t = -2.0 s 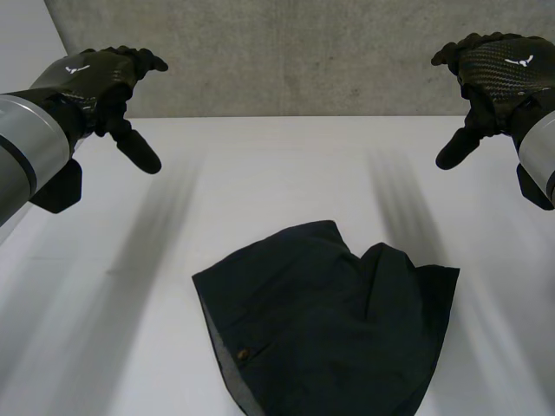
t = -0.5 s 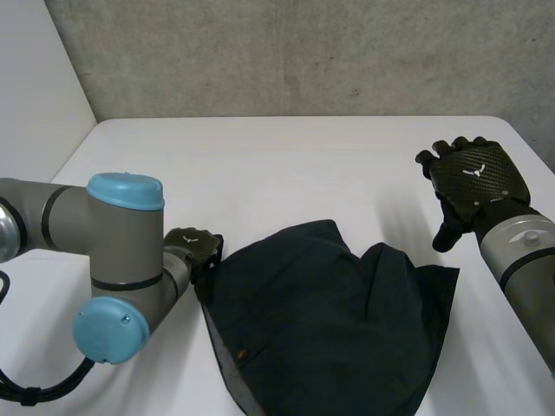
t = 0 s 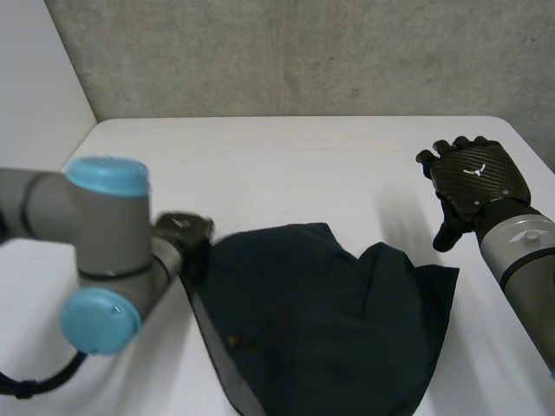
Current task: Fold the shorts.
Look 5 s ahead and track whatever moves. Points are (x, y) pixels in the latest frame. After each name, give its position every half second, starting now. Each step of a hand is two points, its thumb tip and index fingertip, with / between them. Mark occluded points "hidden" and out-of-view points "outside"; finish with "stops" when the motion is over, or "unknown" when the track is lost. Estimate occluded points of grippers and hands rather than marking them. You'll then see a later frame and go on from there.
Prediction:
dark green shorts: (319, 322) (147, 206) (290, 244) (288, 243) (295, 230) (338, 229) (346, 243) (345, 246) (345, 237) (324, 192) (297, 160)
left robot hand: (194, 278)/(206, 251) (121, 62)/(130, 39) (382, 249)/(418, 176) (205, 229)/(243, 175) (181, 247)/(204, 217) (300, 301)/(313, 246) (255, 266)/(266, 188) (238, 307)/(259, 238) (254, 298)/(272, 255) outside outside
right robot hand: (439, 247)/(419, 159) (438, 245)/(419, 156) (491, 218)/(493, 127) (418, 289)/(393, 210) (408, 265)/(390, 219) (393, 166)/(380, 140) (423, 215)/(415, 152) (441, 305)/(419, 243) (443, 287)/(422, 243) outside outside

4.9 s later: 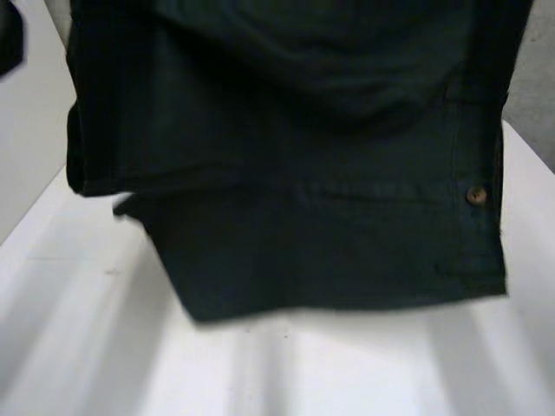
dark green shorts: (295, 139) (304, 248) (304, 258) (303, 257) (301, 249) (300, 241) (301, 286) (305, 277) (309, 250) (329, 242) (308, 240)
left robot hand: outside (209, 146)/(218, 121) (196, 166)/(212, 105) (221, 390)/(245, 330) (226, 361)/(245, 299) (224, 319)/(241, 279) (187, 384)/(212, 348) (195, 324)/(220, 279) (217, 226)/(239, 171) (214, 232)/(234, 161) (193, 242)/(209, 159)
right robot hand: outside (398, 145)/(388, 117) (408, 224)/(381, 155) (448, 310)/(412, 256) (431, 310)/(402, 268) (428, 296)/(407, 264) (448, 336)/(422, 302) (440, 293)/(416, 247) (425, 225)/(406, 167) (459, 234)/(441, 187) (335, 275)/(315, 249)

